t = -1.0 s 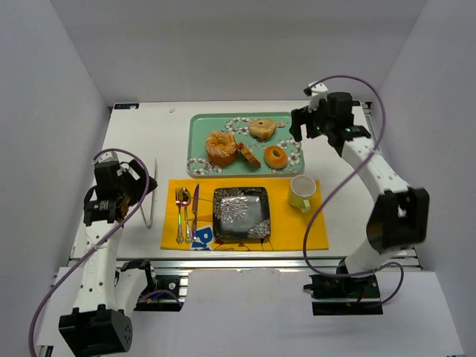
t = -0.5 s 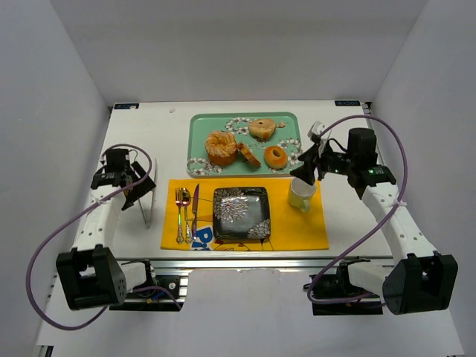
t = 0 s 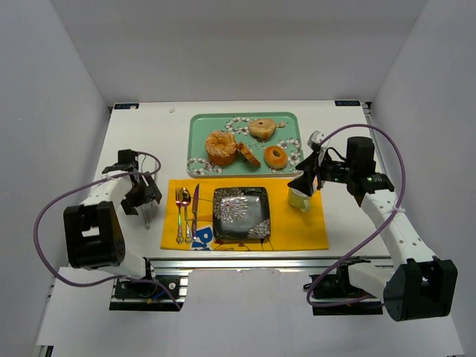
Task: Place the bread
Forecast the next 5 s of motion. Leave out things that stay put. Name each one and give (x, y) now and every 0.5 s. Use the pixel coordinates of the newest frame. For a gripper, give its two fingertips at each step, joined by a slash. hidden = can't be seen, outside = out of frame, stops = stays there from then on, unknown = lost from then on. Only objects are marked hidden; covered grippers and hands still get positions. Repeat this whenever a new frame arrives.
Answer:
metal tongs: (148, 193) (148, 193) (147, 188) (159, 167) (217, 124) (237, 118) (241, 135) (244, 137) stops
robot's left gripper: (138, 213)/(157, 203) (140, 206)/(156, 200) (146, 201)/(151, 200) (160, 165)/(163, 164) (218, 125)/(225, 122) (231, 122)/(239, 119) (237, 146)/(244, 141) (241, 147)/(247, 139) (245, 144)/(250, 135) stops
robot's right gripper: (287, 183)/(295, 168) (290, 181)/(298, 166) (294, 178)/(303, 164) (297, 177)/(307, 164) (306, 174)/(317, 161) stops

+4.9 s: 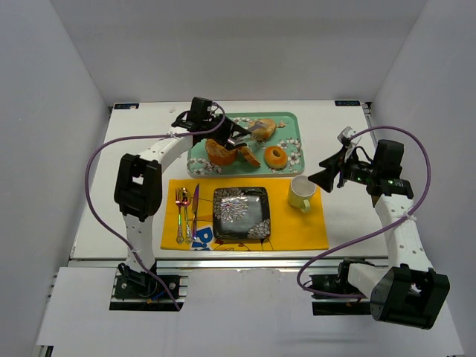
metal tongs: (247, 136) (248, 139) (248, 135) (243, 141) (216, 210) (209, 230) (199, 214) (171, 191) (149, 186) stops
pale round bread slice: (263, 129) (262, 128) (263, 123) (263, 125) (246, 190) (241, 214) stops
robot's left gripper: (247, 144)/(251, 133) (248, 147)/(251, 136) (250, 140)/(251, 138) (247, 134)/(248, 132) (210, 218)/(212, 217) (202, 244)/(212, 239) (196, 230)/(207, 225) (177, 202)/(181, 200) (142, 194)/(146, 194) (143, 192)/(147, 194) (136, 191)/(150, 196)

